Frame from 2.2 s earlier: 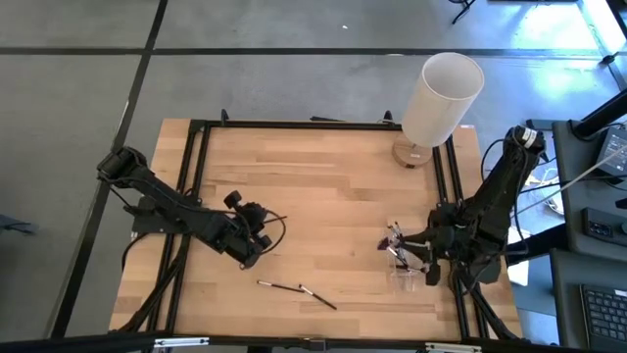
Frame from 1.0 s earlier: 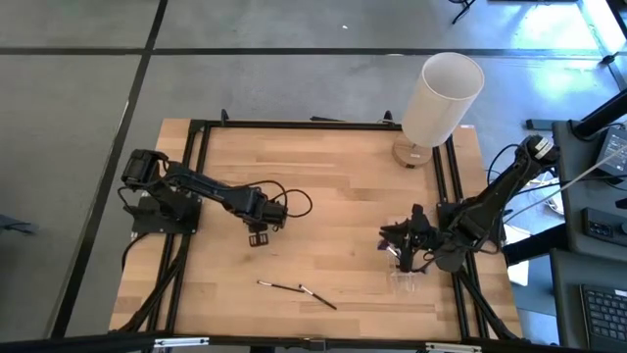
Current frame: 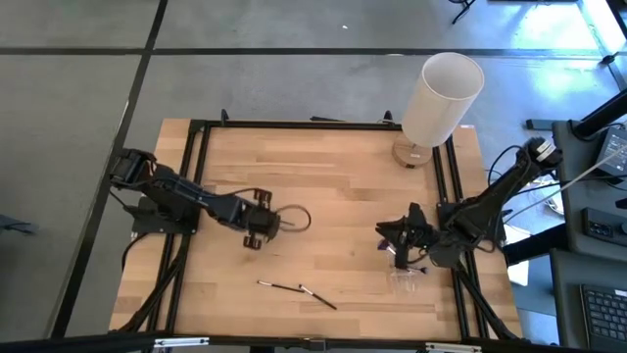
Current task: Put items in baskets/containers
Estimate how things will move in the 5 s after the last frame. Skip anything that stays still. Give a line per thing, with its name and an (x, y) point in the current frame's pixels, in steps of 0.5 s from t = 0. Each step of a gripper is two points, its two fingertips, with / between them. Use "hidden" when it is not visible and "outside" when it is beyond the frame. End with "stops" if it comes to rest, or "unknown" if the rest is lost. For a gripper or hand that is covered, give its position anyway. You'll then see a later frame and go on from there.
thin black makeup brush: (275, 219) (302, 232) (315, 236) (316, 235) (319, 235) (323, 241) (337, 238) (354, 228) (367, 224) (366, 225) (368, 220)
robot's left gripper: (269, 218)/(269, 218) (298, 225)/(298, 225) (314, 232)/(314, 232) (315, 231)/(315, 231) (315, 230)/(315, 231) (317, 228)/(316, 229) (307, 210)/(307, 211) (293, 200)/(295, 205) (270, 201)/(274, 208) stops
robot's right gripper: (375, 228)/(377, 225) (343, 236)/(344, 233) (321, 245)/(321, 241) (314, 242)/(316, 234) (317, 230)/(319, 225) (318, 232)/(318, 231) (332, 232)/(332, 231) (344, 218)/(347, 214) (358, 223)/(361, 219) (360, 220)/(361, 219) (355, 209)/(356, 208)

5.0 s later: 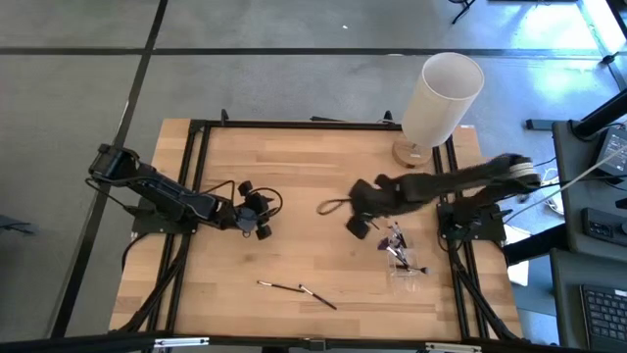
thin black makeup brush: (368, 220) (398, 236) (400, 264) hidden hidden (401, 277) stops
robot's left gripper: (274, 201)/(277, 208) (274, 202)/(277, 209) (273, 200)/(277, 207) (275, 205)/(277, 212) (283, 213)/(284, 221) (280, 212)/(282, 220) (278, 217)/(280, 224) (272, 224)/(273, 231) stops
robot's right gripper: (355, 209)/(356, 208) (388, 242)/(388, 241) (393, 268)/(393, 267) (395, 271)/(396, 265) (371, 260)/(373, 254) (319, 285)/(321, 280) (305, 296)/(308, 287) (314, 298)/(317, 289) (336, 279)/(337, 278) (333, 263)/(333, 262) (347, 253)/(347, 253)

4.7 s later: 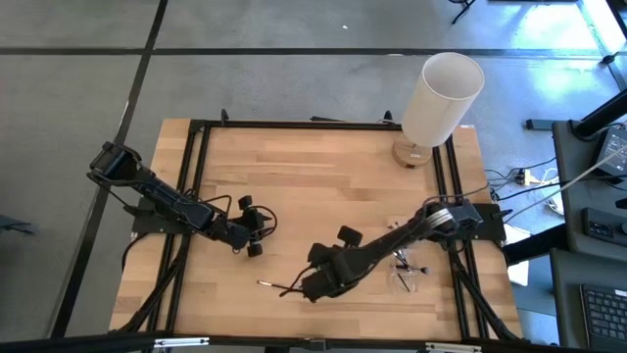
black makeup brush with silver band: hidden (354, 254) (351, 244) (353, 234) (353, 234) (353, 236) (358, 241) (384, 257) (399, 271) (401, 276) (403, 276)
robot's right gripper: (335, 254)/(335, 253) (353, 258)/(353, 257) (343, 245)/(345, 238) (351, 236)/(353, 228) (351, 235)/(351, 232) (350, 236)/(350, 234) (348, 240)/(348, 238) (377, 256)/(378, 254) (393, 272)/(394, 270) (395, 277)/(396, 274) (388, 279)/(391, 271)

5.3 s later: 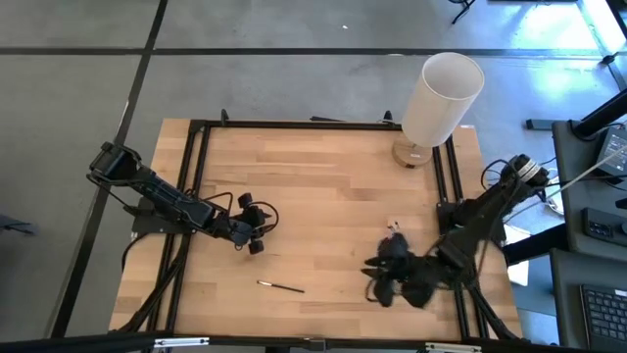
slim makeup brush with silver band: (280, 286) (280, 286) (280, 286) (280, 286) (289, 280) (297, 272) (322, 258) (363, 262) (391, 275) stops
robot's right gripper: (363, 271)/(366, 263) (302, 290)/(303, 283) (277, 285)/(277, 277) (274, 289)/(274, 281) (292, 276)/(292, 275) (296, 270)/(296, 269) (316, 250)/(316, 249) (359, 264)/(360, 262) (390, 278)/(391, 277) (388, 278)/(389, 277) (391, 274)/(392, 272)

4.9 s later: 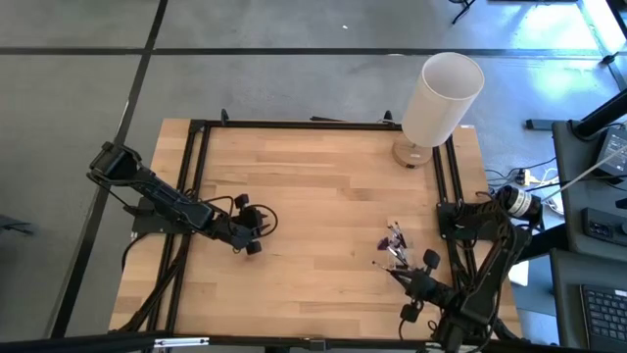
robot's left gripper: (268, 217)/(270, 225) (268, 217)/(270, 225) (268, 216)/(270, 224) (268, 216)/(270, 224) (280, 218)/(282, 226) (327, 239)/(327, 247) (368, 255)/(367, 263) (380, 260)/(378, 269) (384, 255)/(383, 263) (393, 254)/(392, 263) (387, 249)/(385, 258)
robot's right gripper: (391, 273)/(392, 271) (394, 278)/(395, 276) (393, 280)/(396, 273) (396, 278)/(398, 274) (395, 272)/(395, 272) (378, 244)/(378, 243) (369, 223)/(369, 223) (371, 226)/(372, 226) stops

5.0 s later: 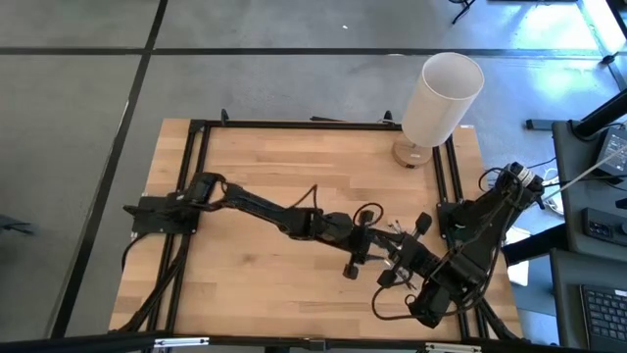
robot's left gripper: (387, 249)/(385, 258) (370, 251)/(370, 259) (384, 257)/(384, 263) (395, 261)/(395, 263) (378, 251)/(378, 252) (313, 204)/(313, 205) (284, 196)/(284, 196) (262, 184)/(262, 184) (257, 182)/(257, 182) (254, 182)/(254, 183) (253, 187)/(253, 187)
robot's right gripper: (373, 229)/(373, 229) (374, 230)/(374, 230) (374, 230)/(374, 229) (374, 230)/(374, 229) (375, 236)/(375, 235) (354, 229)/(354, 229) (315, 239)/(315, 239) (348, 215)/(348, 215) (376, 194)/(376, 194) (381, 196)/(381, 196) (383, 192)/(383, 192)

